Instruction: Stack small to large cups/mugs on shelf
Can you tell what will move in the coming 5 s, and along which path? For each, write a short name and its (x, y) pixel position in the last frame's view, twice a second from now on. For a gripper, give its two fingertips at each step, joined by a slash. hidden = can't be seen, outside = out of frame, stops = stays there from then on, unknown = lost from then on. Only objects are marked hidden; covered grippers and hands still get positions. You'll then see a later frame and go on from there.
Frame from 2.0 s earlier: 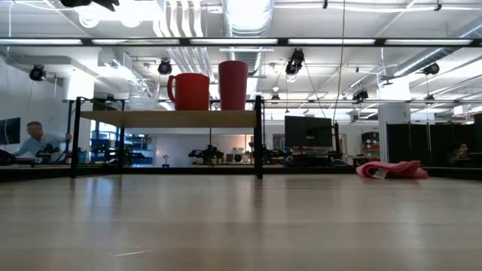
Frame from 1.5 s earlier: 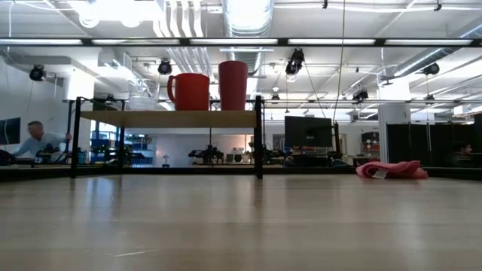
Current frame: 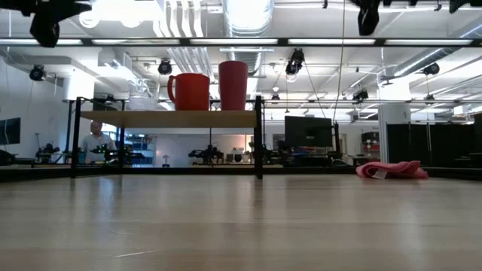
robot's left gripper: (94, 13)/(93, 6) (105, 32)/(105, 26) (118, 44)/(117, 38) (121, 54)/(121, 49) (126, 64)/(125, 58) (126, 78)/(125, 71) (129, 66)/(128, 61) (133, 55)/(132, 50) (137, 51)/(135, 45) (135, 41)/(132, 33) (138, 73)/(136, 66)
robot's right gripper: outside outside (358, 11)/(357, 16) (378, 13)/(375, 18) (373, 33)/(371, 37) (367, 46)/(366, 51) (366, 49)/(366, 53) stops

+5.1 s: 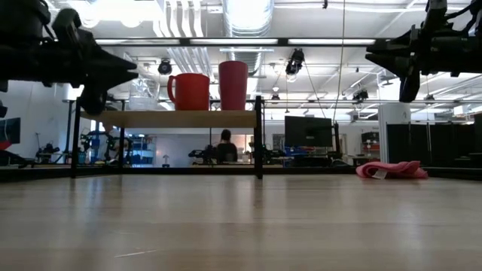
robot's left gripper: (138, 77)/(137, 70) (132, 87)/(131, 81) (124, 83)/(123, 76) (118, 95)/(117, 89) (122, 92)/(121, 86) stops
robot's right gripper: (366, 50)/(365, 55) (367, 46)/(366, 51) (379, 23)/(376, 28) (388, 14)/(384, 20) (385, 19)/(382, 25) (386, 30)/(382, 35) (398, 45)/(393, 50) (417, 43)/(410, 48) stops

